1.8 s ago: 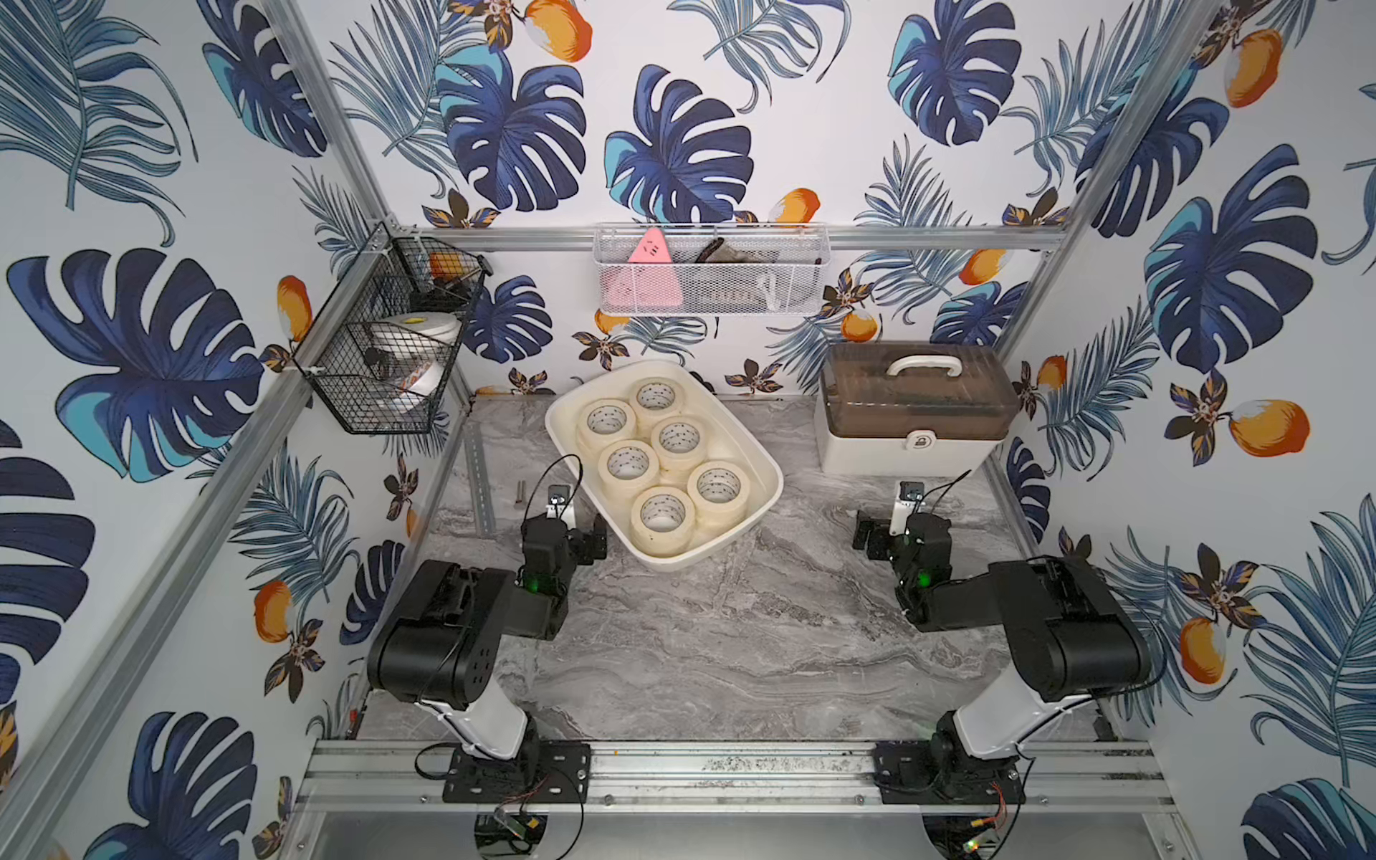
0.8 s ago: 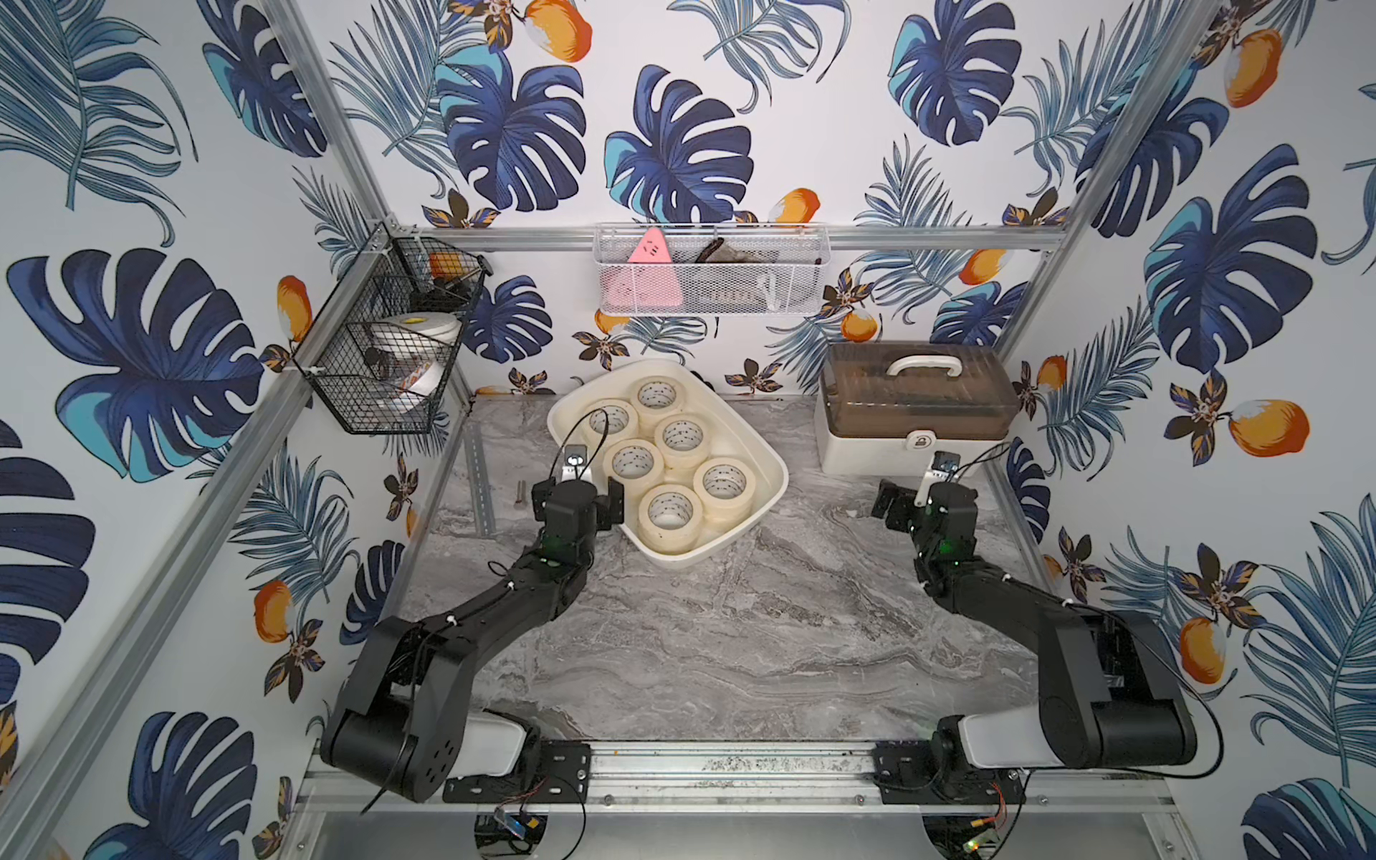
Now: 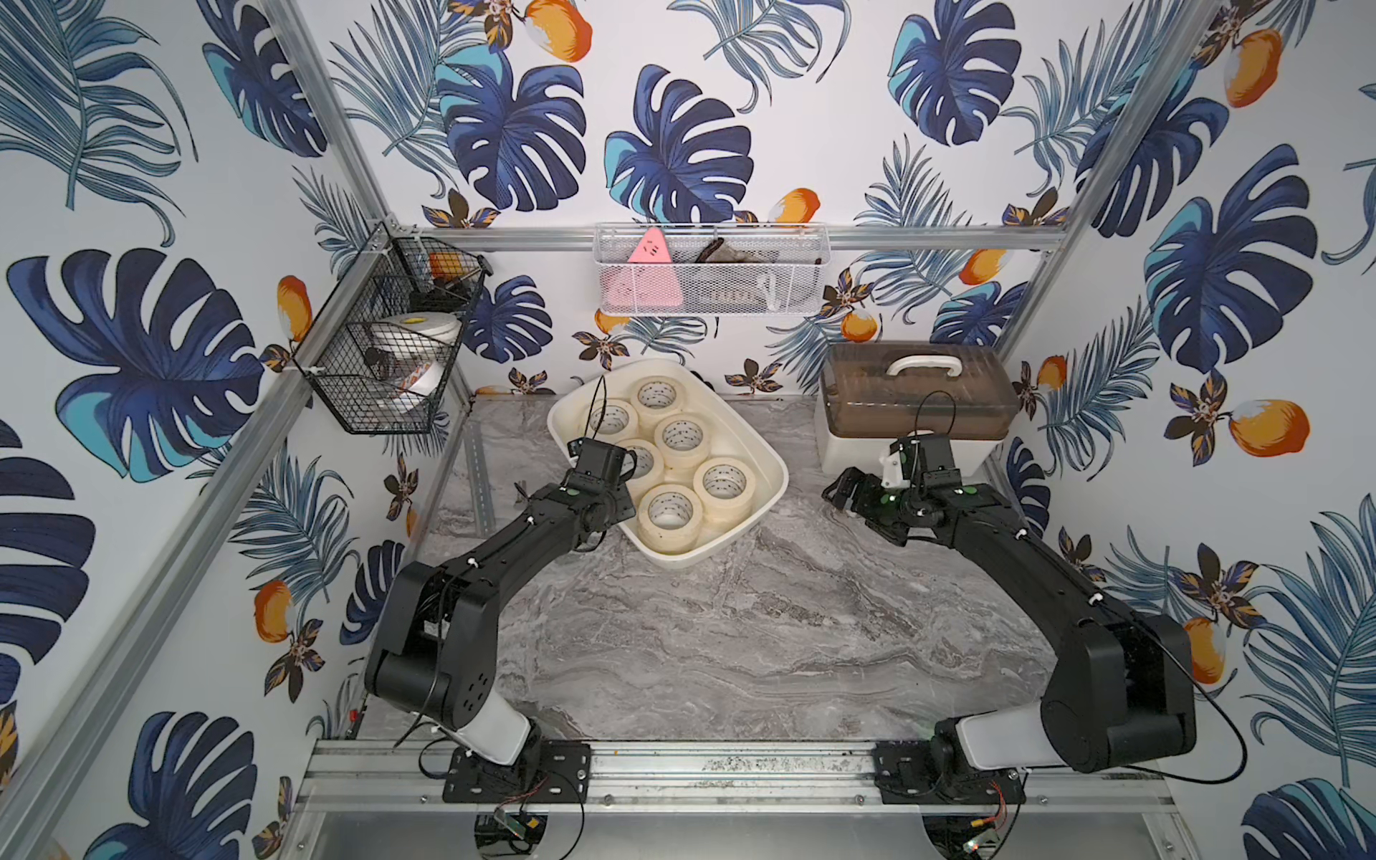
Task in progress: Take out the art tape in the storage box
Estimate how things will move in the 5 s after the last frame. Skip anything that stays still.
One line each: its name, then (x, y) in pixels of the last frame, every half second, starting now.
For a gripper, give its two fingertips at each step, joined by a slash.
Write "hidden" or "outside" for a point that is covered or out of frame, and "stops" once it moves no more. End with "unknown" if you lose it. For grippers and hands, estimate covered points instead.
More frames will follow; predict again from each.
white storage tray: (667, 458) (669, 462) (710, 502) (747, 539) (755, 555) stops
cream masking tape roll: (611, 421) (617, 419) (661, 446) (703, 470) (722, 479) (722, 480) (720, 481) (718, 482) (718, 477) (707, 469) (665, 491)
cream masking tape roll: (656, 396) (669, 398) (718, 434) (764, 467) (785, 479) stops
cream masking tape roll: (634, 464) (632, 464) (667, 498) (699, 529) (712, 542) stops
cream masking tape roll: (682, 439) (686, 443) (726, 485) (764, 524) (778, 542) stops
cream masking tape roll: (669, 514) (660, 518) (683, 561) (703, 600) (709, 615) stops
cream masking tape roll: (722, 484) (720, 494) (750, 548) (777, 598) (785, 619) stops
robot's left gripper: (597, 510)/(623, 500) (606, 509)/(610, 507) (617, 539)/(623, 536) (652, 568)/(659, 567) (655, 572)/(666, 571) (632, 545)/(676, 543) (608, 525)/(659, 525) (609, 526)/(660, 528) (607, 527)/(659, 528) (613, 511)/(665, 513) (601, 488)/(646, 488)
robot's right gripper: (824, 493)/(865, 519) (805, 513)/(850, 533) (801, 508)/(847, 528) (800, 512)/(846, 533) (775, 511)/(819, 539) (743, 497)/(775, 519) (722, 485)/(749, 503) (728, 493)/(748, 506) (735, 489)/(744, 494) (723, 479)/(733, 482) (684, 496)/(695, 497)

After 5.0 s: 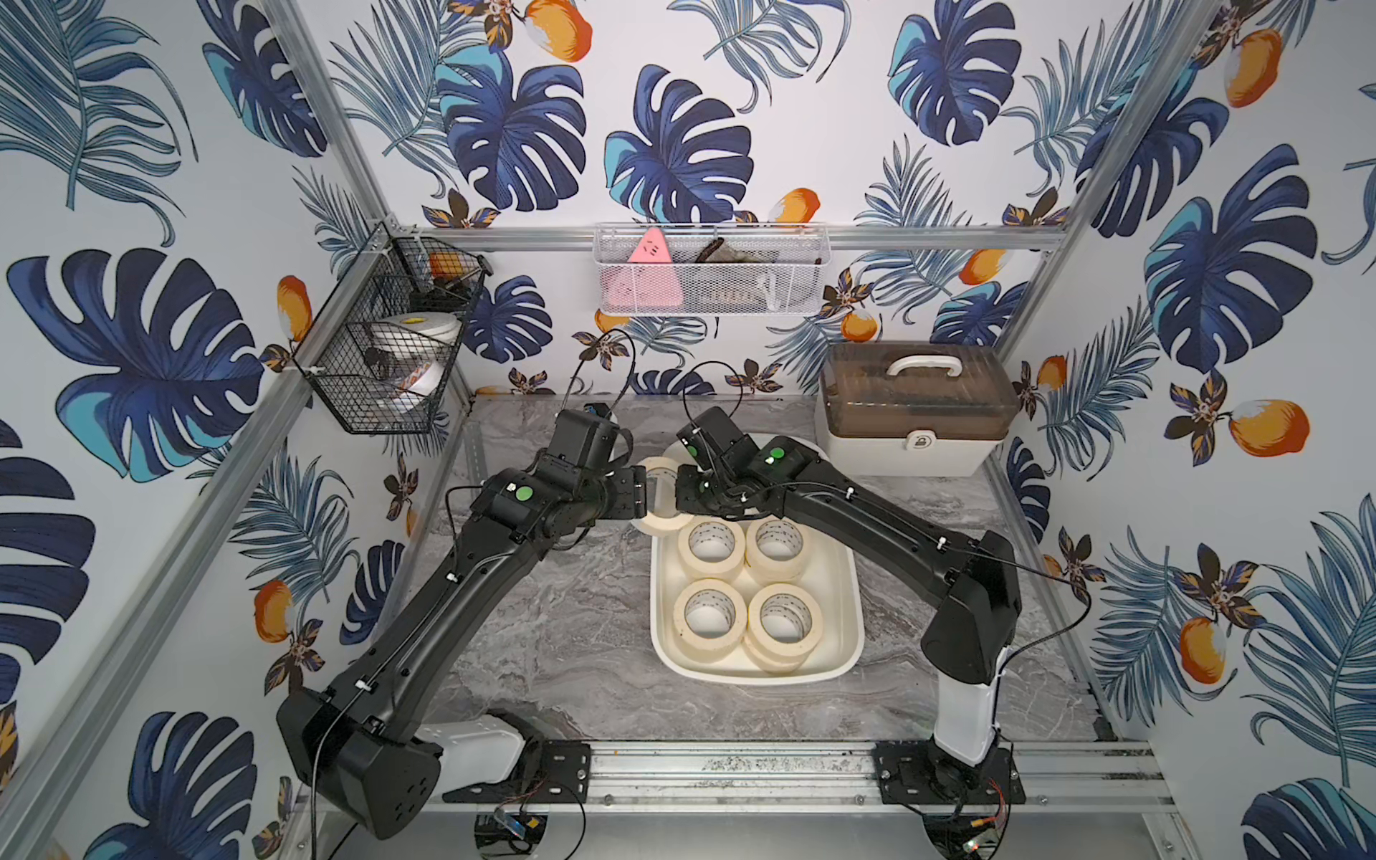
cream masking tape roll: (662, 492) (647, 503) (633, 493) (621, 481) (614, 483) (619, 489) (629, 494) stops
robot's left gripper: (601, 488)/(645, 488) (603, 495)/(635, 496) (612, 497)/(623, 498) (589, 484)/(600, 481) (585, 496)/(595, 492) (588, 496)/(598, 492) (607, 502)/(616, 499) (603, 503)/(621, 497) (601, 483)/(630, 471) (576, 483)/(627, 467) (556, 486)/(611, 472)
robot's right gripper: (681, 496)/(692, 498) (665, 503)/(677, 503) (659, 501)/(693, 502) (701, 481)/(738, 487) (765, 482)/(800, 494) (791, 493)/(826, 507) (800, 503)/(837, 518) (805, 504)/(845, 522) (798, 499)/(839, 519) (784, 488)/(820, 508) (783, 487)/(815, 506)

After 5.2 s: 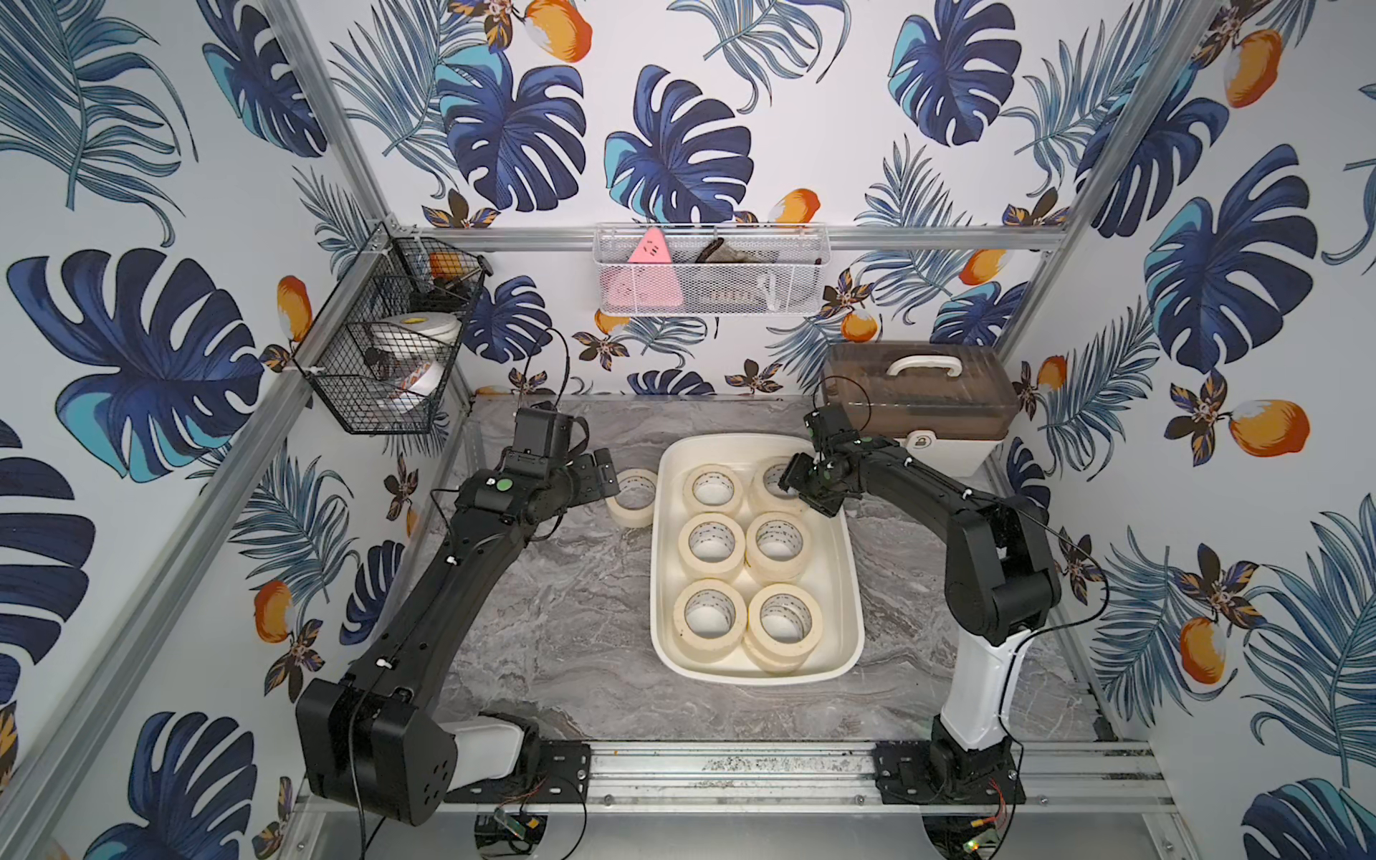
cream masking tape roll: (783, 479) (777, 479) (774, 474) (762, 461) (706, 468) (670, 488) (652, 498) (640, 491) (608, 477) (574, 467) (561, 482)
robot's left gripper: (555, 485)/(611, 471) (554, 482)/(610, 467) (553, 476)/(609, 461) (564, 460)/(622, 451) (595, 446)/(649, 452) (603, 464)/(648, 473) (613, 480)/(642, 487) (622, 488)/(631, 490) (574, 478)/(586, 476) (543, 473)/(553, 469) (535, 492)/(543, 486)
robot's right gripper: (782, 485)/(811, 503) (784, 482)/(808, 496) (788, 486)/(797, 490) (779, 467)/(787, 471) (713, 475)/(723, 477) (680, 493)/(690, 494) (670, 498)/(681, 498) (666, 495)/(693, 497) (684, 479)/(721, 482) (704, 481)/(740, 485) (729, 486)/(765, 491)

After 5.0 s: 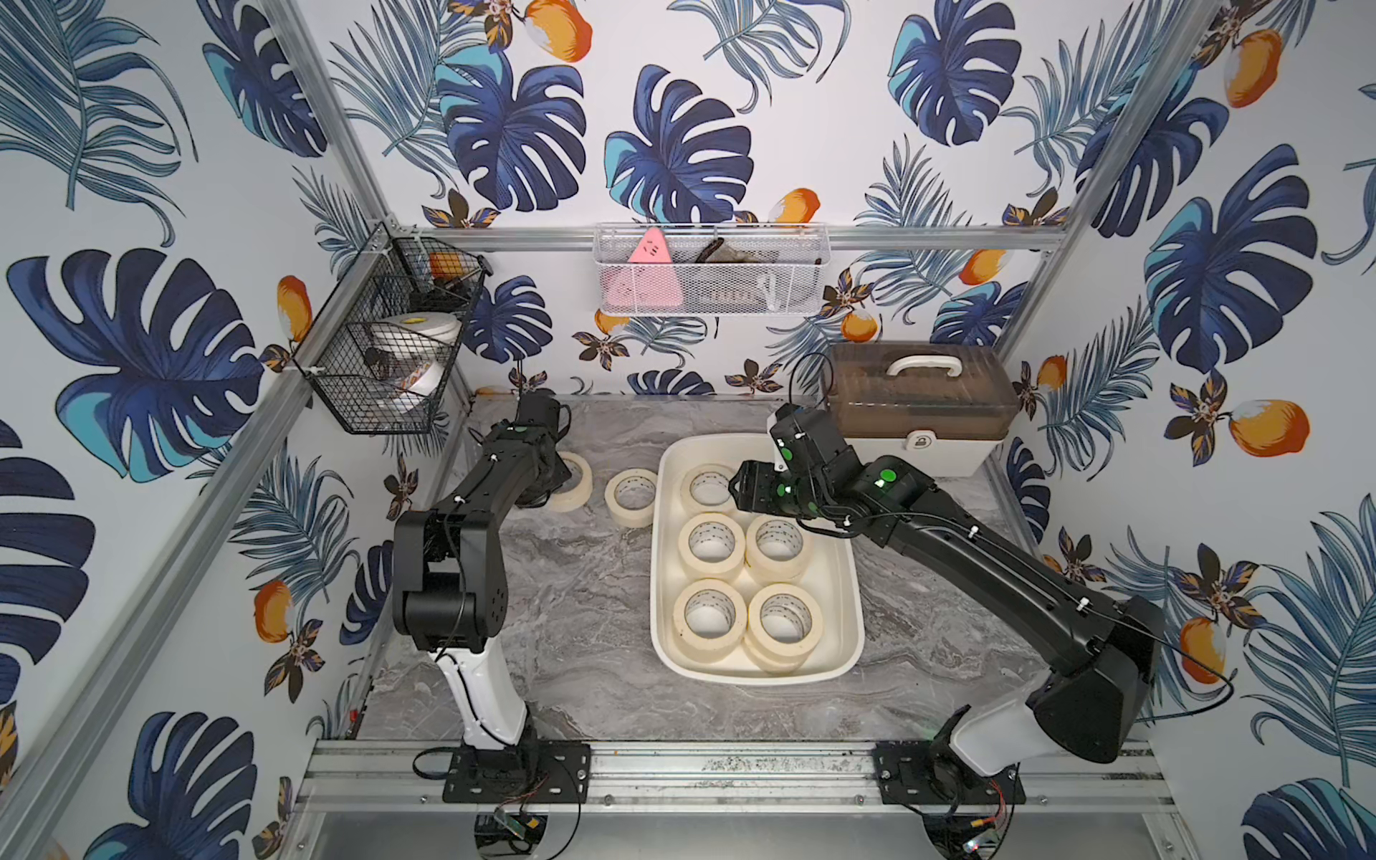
robot's left gripper: (535, 492)/(543, 487) (540, 501)/(548, 496) (545, 505)/(553, 500) (536, 506)/(562, 490) (536, 492)/(575, 468) (581, 496)/(629, 479) (586, 522)/(637, 511) (584, 533)/(635, 523) stops
robot's right gripper: (729, 486)/(765, 491) (756, 489)/(792, 496) (764, 493)/(800, 502) (767, 492)/(803, 500) (771, 496)/(809, 505) (761, 509)/(799, 514) (738, 518)/(771, 517) (719, 528)/(750, 523) stops

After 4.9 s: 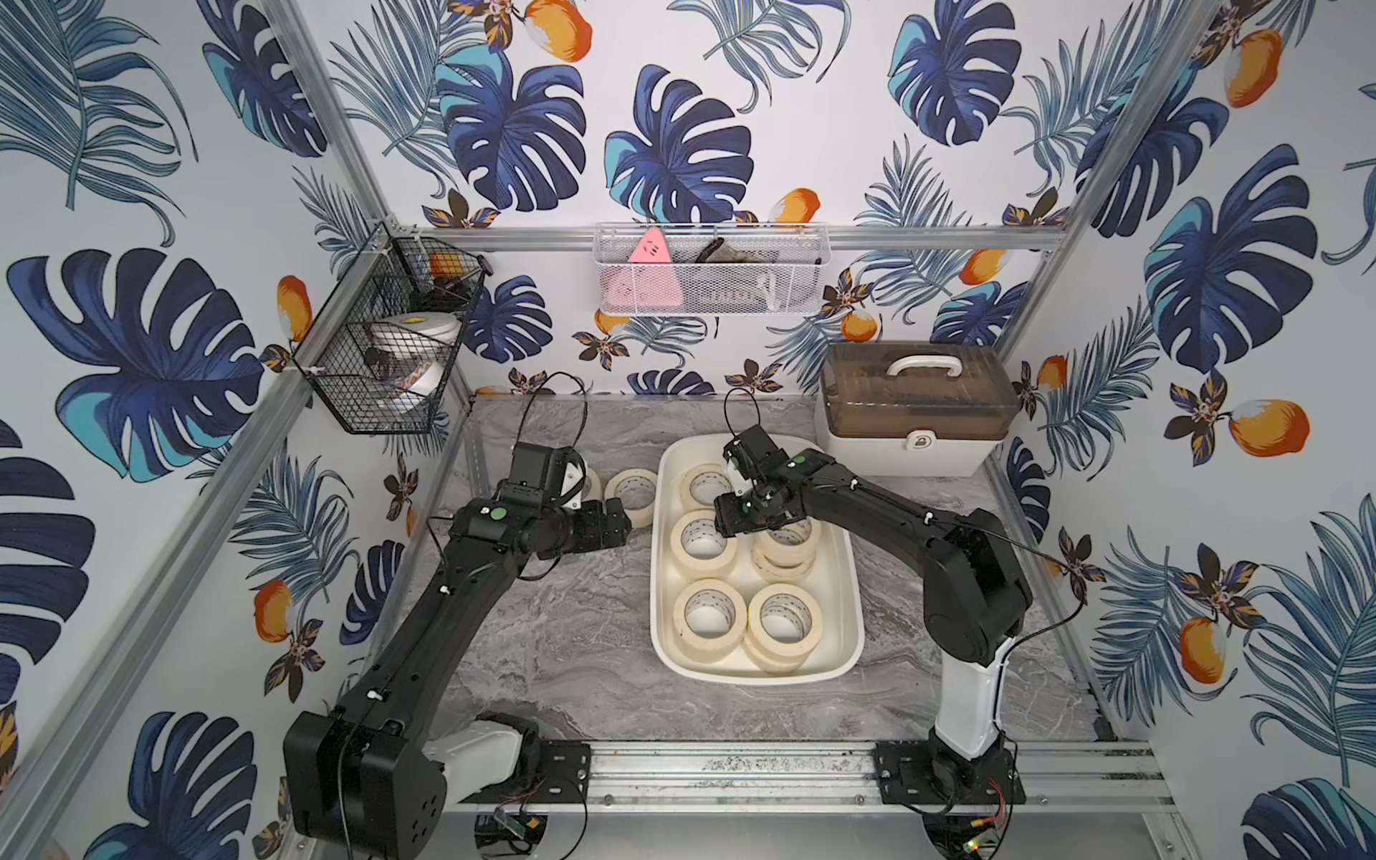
cream masking tape roll: (703, 542) (703, 537) (697, 520) (657, 530) (638, 537) (634, 541) (624, 544) (600, 557) (613, 558) (623, 557) (626, 550)
robot's left gripper: (580, 535)/(631, 526) (579, 539)/(630, 530) (575, 529)/(625, 520) (579, 514)/(626, 512) (588, 527)/(626, 526) (604, 536)/(613, 536) (596, 538)/(608, 538) (565, 564)/(577, 560) (588, 563)/(599, 560) (600, 564)/(611, 560) (603, 557)/(614, 554)
robot's right gripper: (716, 527)/(745, 522) (722, 530)/(732, 528) (715, 514)/(725, 512) (675, 516)/(685, 515) (658, 527)/(669, 525) (657, 529)/(670, 526) (652, 521)/(687, 515) (675, 512)/(710, 501) (736, 498)/(771, 497) (775, 499)/(809, 503) (788, 506)/(824, 513)

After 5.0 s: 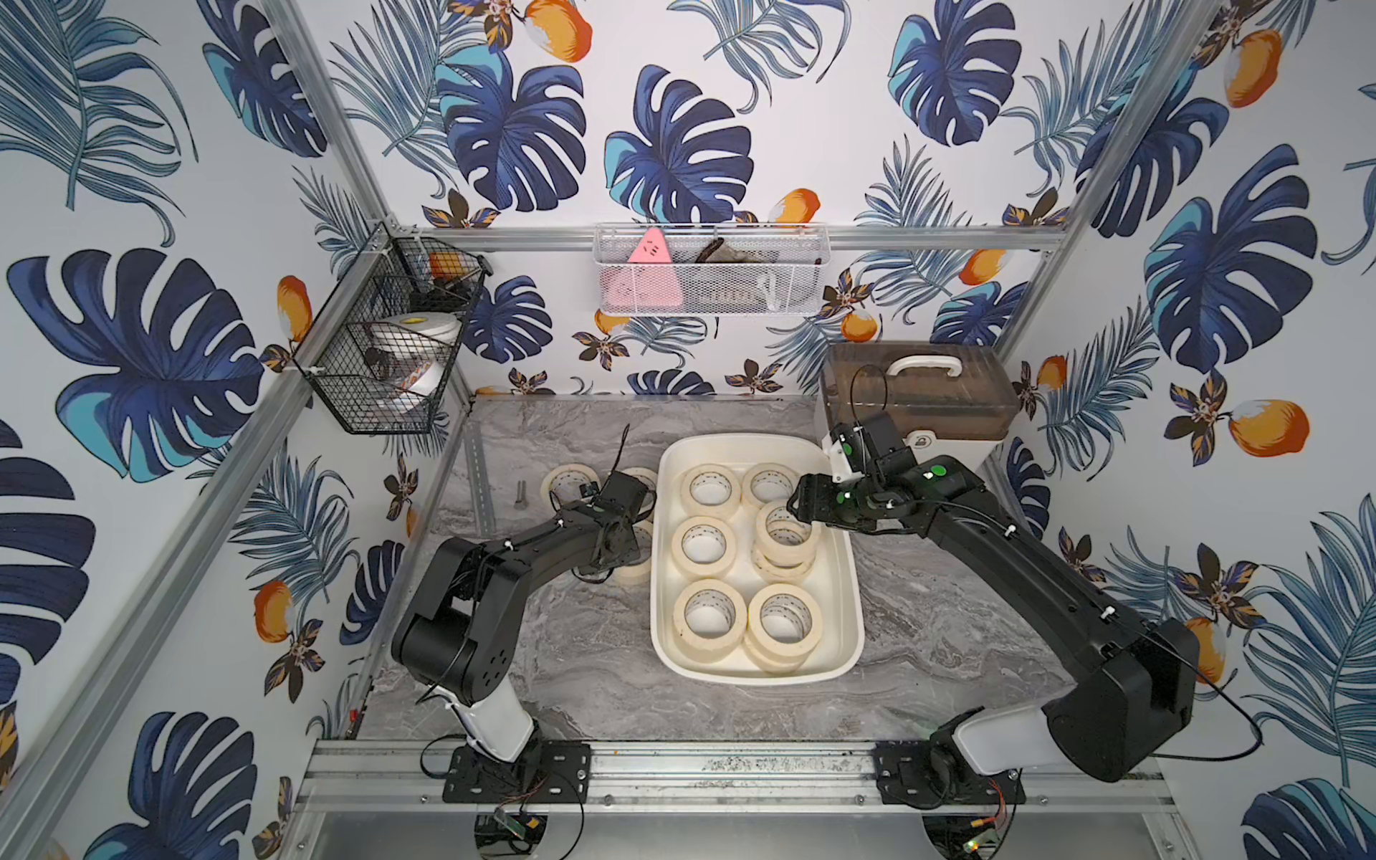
cream masking tape roll: (787, 531) (787, 531) (787, 531) (787, 531) (787, 529) (783, 510) (735, 507) (676, 528) (640, 540) stops
robot's left gripper: (603, 557)/(614, 554) (594, 545)/(629, 534) (581, 537)/(636, 525) (569, 531)/(626, 520) (561, 534)/(620, 524) (555, 533)/(615, 524) (572, 508)/(624, 503) (595, 512)/(643, 515) (596, 531)/(639, 537) (606, 537)/(619, 538) (607, 530)/(620, 532)
robot's right gripper: (788, 506)/(824, 513) (801, 519)/(839, 530) (799, 530)/(834, 541) (795, 527)/(826, 537) (796, 530)/(819, 537) (802, 523)/(811, 525) (755, 508)/(765, 509) (694, 528)/(704, 527) (664, 538)/(674, 536) (656, 538)/(676, 535) (666, 523)/(702, 517)

